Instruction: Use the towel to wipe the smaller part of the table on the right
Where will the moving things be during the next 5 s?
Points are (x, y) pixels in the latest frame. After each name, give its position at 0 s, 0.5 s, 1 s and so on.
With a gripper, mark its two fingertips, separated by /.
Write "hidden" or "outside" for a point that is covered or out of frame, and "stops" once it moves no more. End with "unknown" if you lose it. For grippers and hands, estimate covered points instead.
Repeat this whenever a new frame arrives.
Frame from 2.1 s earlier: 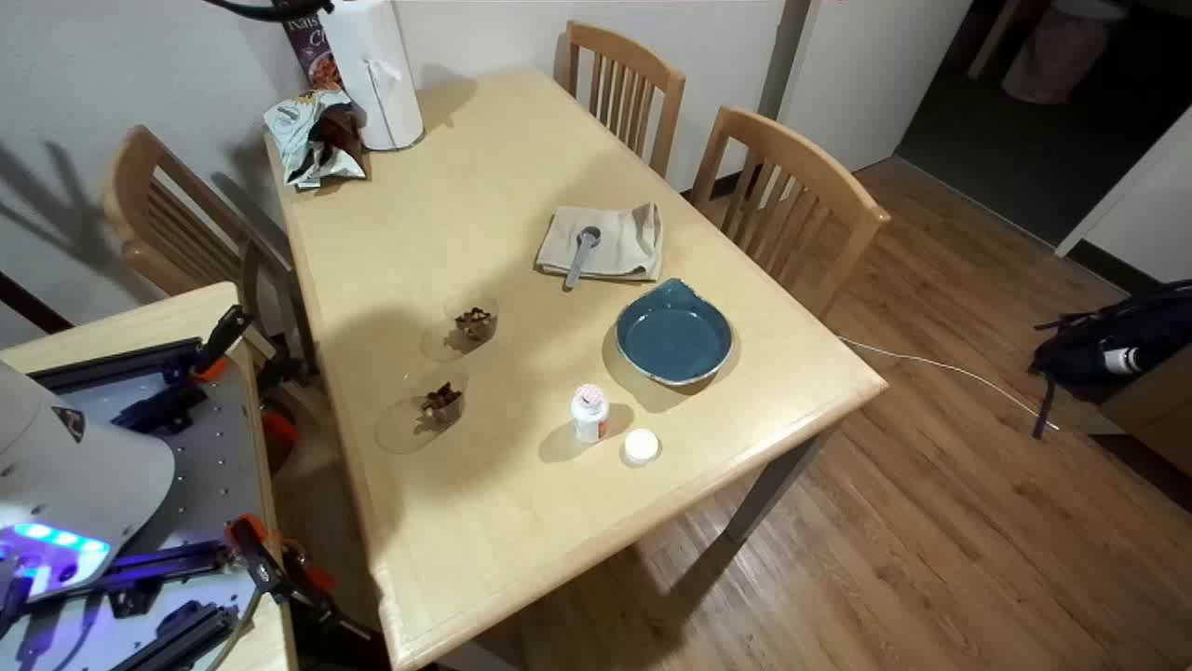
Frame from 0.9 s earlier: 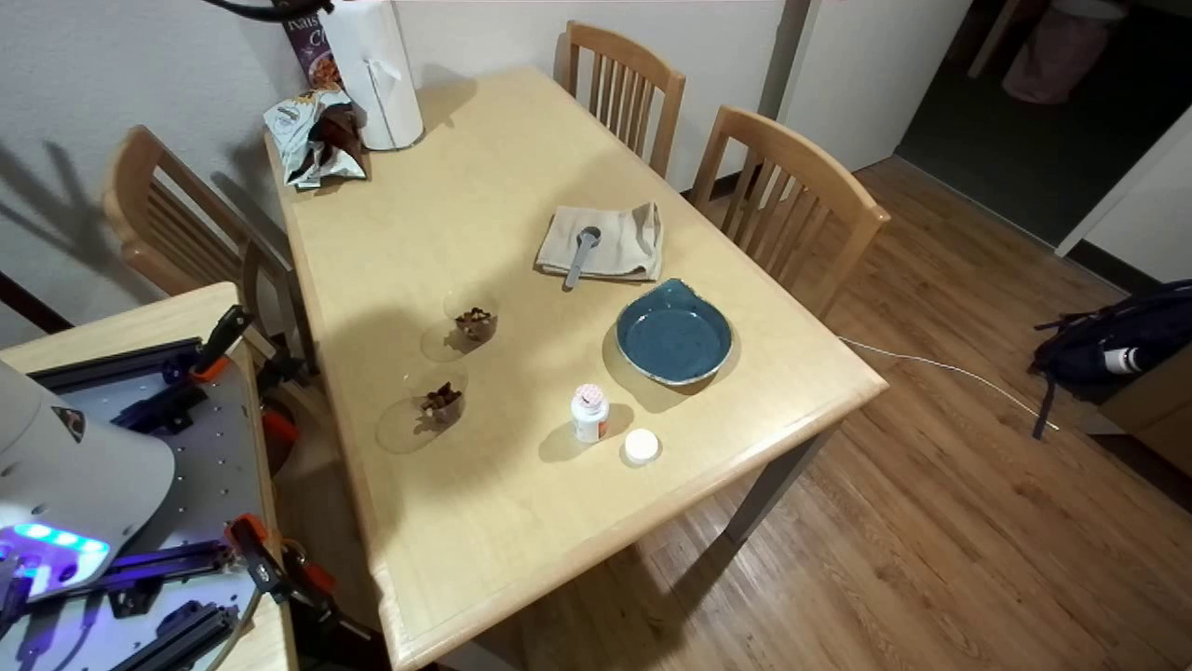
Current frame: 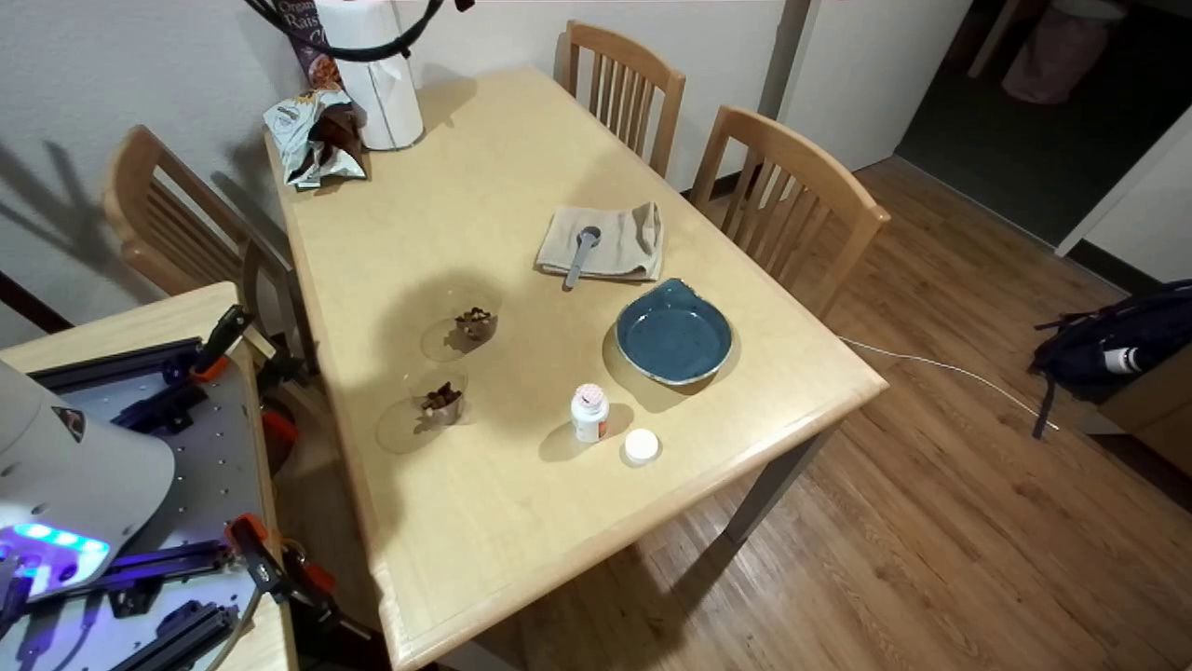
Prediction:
gripper: (464, 7)/outside (502, 92)/(452, 65) (503, 81)/(451, 53) (551, 132)/(500, 118) (575, 183)/(525, 175) (586, 185)/(536, 183) (572, 200)/(521, 195) (563, 200)/(511, 194) (574, 176)/(518, 169) stops

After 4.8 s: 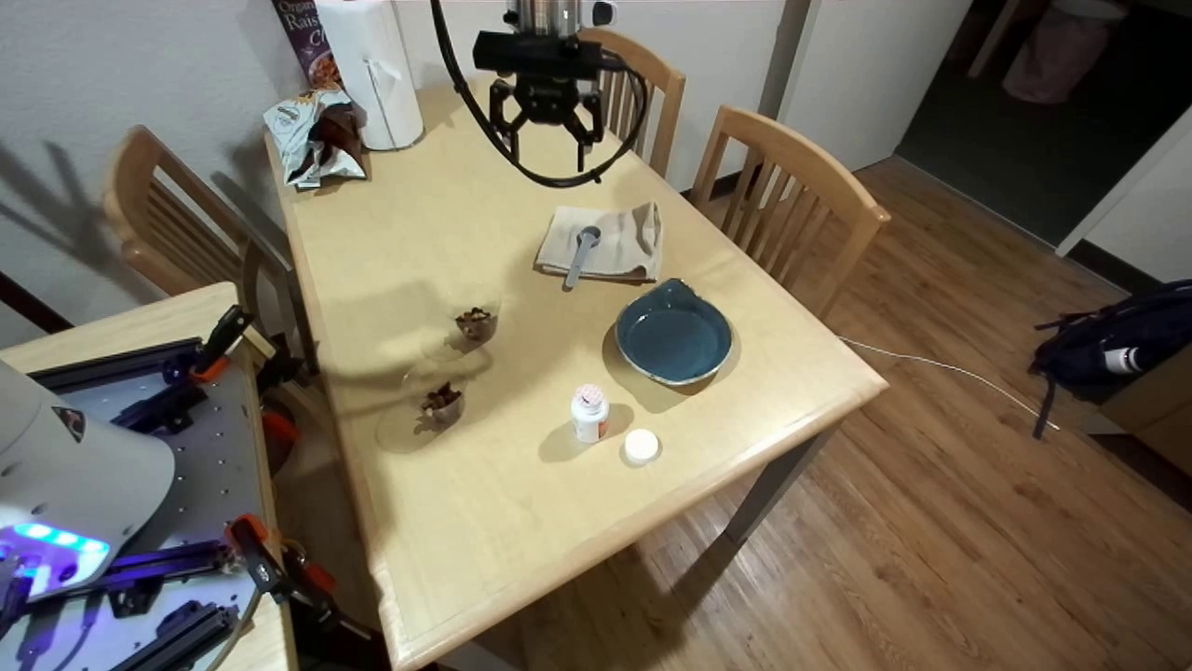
beige towel: (602, 242) (602, 242) (602, 242) (602, 242) (602, 242) (603, 242) (603, 242) (591, 251) (571, 265) (539, 277) (540, 289)
grey measuring spoon: (581, 254) (581, 254) (581, 254) (581, 254) (581, 254) (582, 254) (587, 254) (576, 259) (556, 267) (522, 275) (521, 286)
gripper: (578, 170)/(519, 164) (586, 168)/(529, 165) (601, 223)/(551, 223) (601, 265)/(562, 266) (599, 261)/(578, 261) (605, 261)/(577, 261) (596, 261)/(587, 261) (587, 267)/(581, 266) (545, 269)/(540, 267) (505, 270)/(501, 268) (509, 282)/(504, 280)

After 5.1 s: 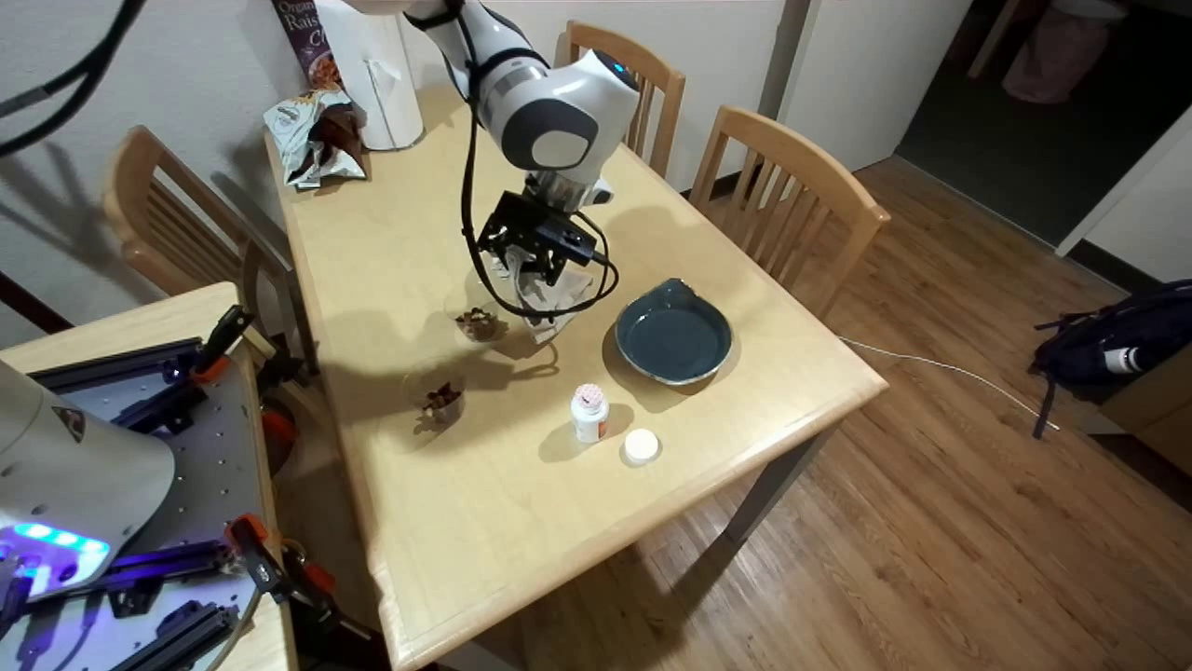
beige towel: (540, 291) (545, 294) (557, 296) (569, 296) (574, 298) (572, 298) (575, 261) (582, 245) (589, 229) stops
grey measuring spoon: (521, 287) (532, 292) (546, 296) (560, 298) (564, 300) (563, 300) (568, 263) (576, 248) (585, 233) stops
gripper: (510, 282)/(505, 280) (523, 282)/(518, 280) (525, 288)/(520, 285) (546, 290)/(541, 288) (544, 292)/(539, 291) (550, 308)/(545, 307) (563, 270)/(559, 271) (584, 249)/(579, 249) (594, 241)/(590, 242) (600, 237)/(596, 238) (585, 254)/(581, 255)

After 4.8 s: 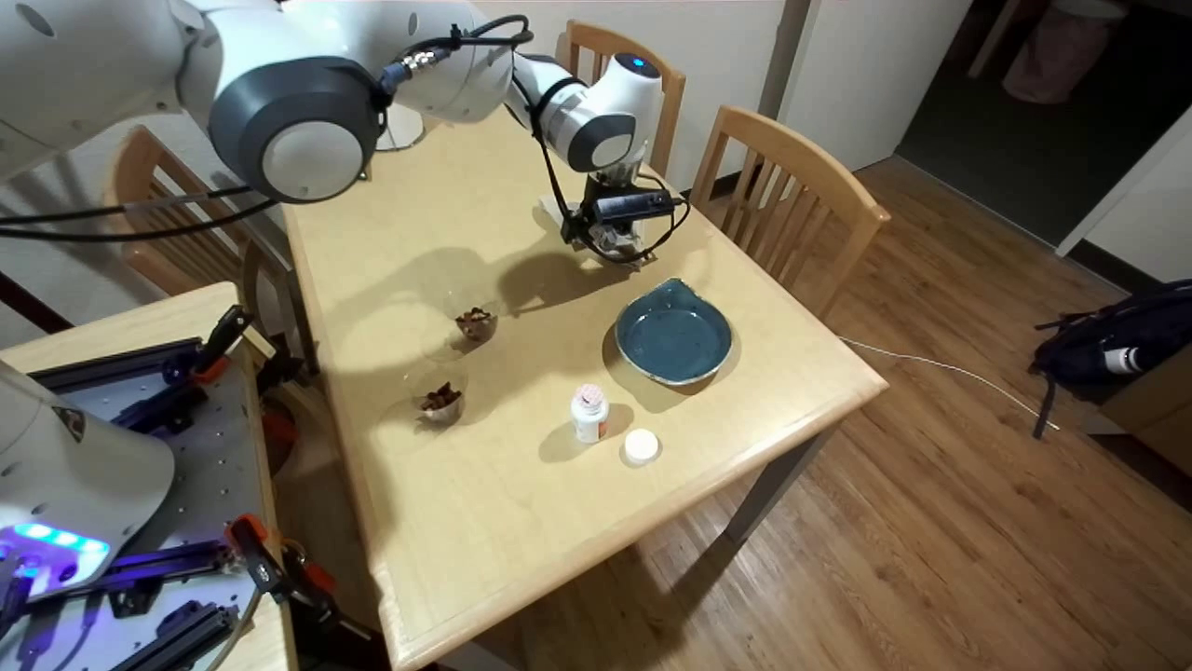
beige towel: (598, 226) (582, 240) (542, 244) (516, 251) (524, 260) (548, 252) (585, 242) (613, 240) (641, 239) (638, 246) (597, 256)
grey measuring spoon: (592, 229) (571, 243) (535, 245) (512, 252) (521, 263) (548, 256) (582, 248) (606, 248) (630, 248) (621, 255) (582, 259)
gripper: (594, 248)/(590, 249) (559, 262)/(555, 261) (506, 253)/(502, 252) (492, 259)/(488, 257) (516, 283)/(511, 282) (544, 275)/(540, 275) (602, 260)/(598, 261) (657, 250)/(653, 251) (662, 253)/(658, 254) (626, 268)/(622, 268) (573, 270)/(569, 269)

